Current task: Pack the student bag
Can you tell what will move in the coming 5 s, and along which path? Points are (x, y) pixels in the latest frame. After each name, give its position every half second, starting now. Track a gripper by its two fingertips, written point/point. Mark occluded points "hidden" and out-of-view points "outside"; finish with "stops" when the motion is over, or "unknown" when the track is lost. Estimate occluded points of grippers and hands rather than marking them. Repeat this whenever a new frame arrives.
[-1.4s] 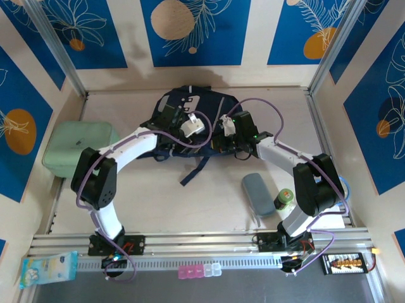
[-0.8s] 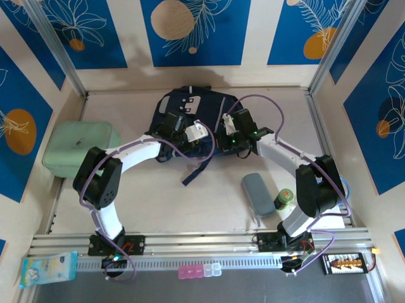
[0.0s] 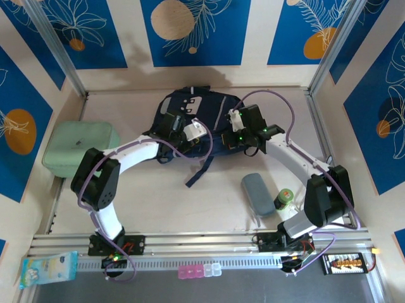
navy blue backpack: (197, 123) (195, 123) (193, 123) (186, 123) stops
robot's left gripper: (195, 137)/(195, 137) (193, 137)/(193, 137) (189, 131)/(196, 139) (163, 135)/(176, 133) (171, 142)/(176, 134) (175, 139)/(178, 132) (180, 139)/(180, 139) (183, 139)/(183, 139) (178, 137)/(178, 137) stops
robot's right gripper: (225, 139)/(225, 139) (225, 142)/(226, 142) (223, 136)/(224, 136) (192, 144)/(192, 144) (188, 144)/(188, 144) (188, 145)/(188, 145) (197, 151)/(197, 151) (202, 149)/(203, 149) (218, 129)/(226, 133) (212, 134)/(217, 138) (213, 135)/(218, 140)

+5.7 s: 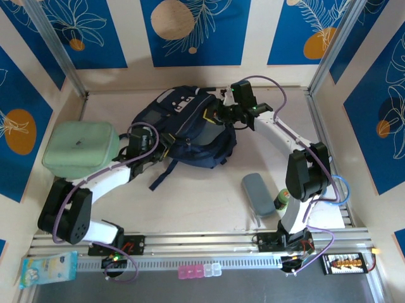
navy blue backpack: (186, 126) (187, 126) (188, 126) (189, 124) (192, 121) (193, 121) (194, 121) (201, 122) (203, 121) stops
robot's left gripper: (167, 148)/(172, 140) (172, 143)/(175, 137) (175, 135)/(175, 135) (177, 132)/(177, 132) (186, 131)/(187, 131) (187, 130)/(187, 130) (185, 131)/(185, 131) (181, 129)/(181, 129) (187, 128)/(197, 126) (195, 135)/(201, 143) (195, 129)/(201, 140)
robot's right gripper: (205, 116)/(206, 117) (205, 117)/(205, 117) (212, 122)/(213, 122) (215, 133)/(225, 136) (198, 147)/(205, 146) (201, 141)/(205, 140) (205, 142)/(205, 141) (228, 146)/(228, 146) (226, 143)/(226, 143) (226, 140)/(226, 140) (225, 138)/(226, 138)

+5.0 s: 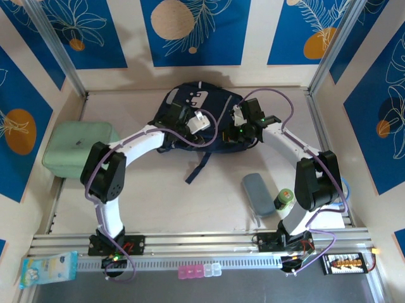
robot's left gripper: (195, 129)/(201, 140) (195, 129)/(200, 138) (199, 134)/(199, 134) (199, 133)/(199, 133) (202, 134)/(202, 134) (201, 133)/(201, 133) (201, 135)/(201, 135) (201, 134)/(201, 134) (201, 134)/(201, 134) (200, 135)/(200, 135) (197, 136)/(197, 136)
robot's right gripper: (225, 138)/(226, 138) (225, 138)/(225, 138) (221, 140)/(222, 140) (216, 141)/(217, 141) (212, 138)/(212, 138) (239, 141)/(239, 141) (212, 142)/(220, 141) (213, 138)/(216, 138) (225, 138)/(226, 138) (238, 136)/(238, 136) (245, 128)/(245, 128)

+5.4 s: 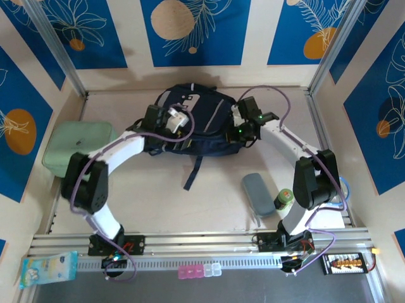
navy blue backpack: (196, 122) (175, 129) (175, 129) (175, 129) (175, 129) (175, 129) (175, 129) (179, 130) (194, 129) (199, 128) (197, 128)
robot's left gripper: (180, 134)/(189, 141) (161, 155)/(171, 151) (162, 154)/(168, 145) (170, 151)/(171, 148) (171, 150)/(171, 150) (171, 149)/(171, 149) (171, 149)/(171, 149) (169, 150)/(169, 150) (176, 145)/(177, 144) (151, 134)/(159, 126) (163, 141)/(167, 134)
robot's right gripper: (230, 138)/(230, 138) (191, 158)/(191, 158) (185, 160)/(185, 160) (188, 159)/(188, 159) (187, 152)/(194, 149) (186, 156)/(192, 153) (188, 158)/(188, 158) (220, 142)/(220, 142) (229, 153)/(230, 153) (197, 157)/(197, 157) (188, 148)/(189, 148)

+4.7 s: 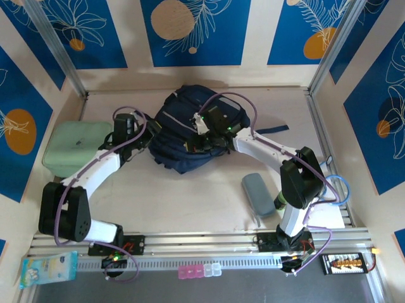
navy blue backpack: (197, 128) (197, 128) (198, 128) (198, 129) (199, 130) (204, 129) stops
robot's left gripper: (153, 135)/(159, 128) (166, 141)/(168, 136) (167, 138)/(167, 138) (167, 138)/(167, 138) (167, 140)/(167, 140) (168, 142)/(169, 140) (171, 148)/(175, 143) (177, 149)/(182, 144) stops
robot's right gripper: (189, 147)/(189, 147) (188, 148)/(189, 148) (195, 153)/(195, 153) (216, 154)/(217, 154) (233, 139)/(233, 139) (220, 130)/(237, 133) (215, 134)/(230, 138) (213, 143)/(227, 145) (216, 144)/(230, 146) (214, 135)/(228, 138) (210, 151)/(222, 152)

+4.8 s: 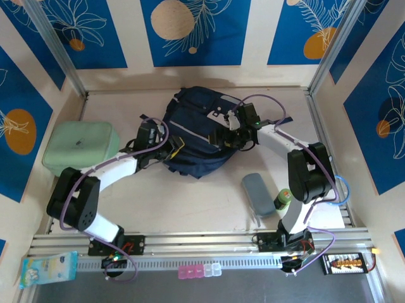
robot's left gripper: (179, 150)/(183, 145) (180, 150)/(184, 145) (180, 150)/(184, 145) (180, 150)/(185, 145) (176, 152)/(183, 148) (199, 150)/(209, 150) (210, 153)/(218, 154) (212, 155)/(216, 156) (210, 154)/(210, 154) (199, 149)/(199, 149) (205, 151)/(211, 153)
robot's right gripper: (210, 142)/(225, 144) (209, 156)/(219, 156) (209, 152)/(216, 152) (209, 149)/(215, 150) (221, 137)/(227, 142) (218, 136)/(224, 141) (220, 136)/(223, 138) (220, 137)/(222, 138) (221, 137)/(222, 137) (223, 138)/(223, 138) (223, 133)/(223, 133)

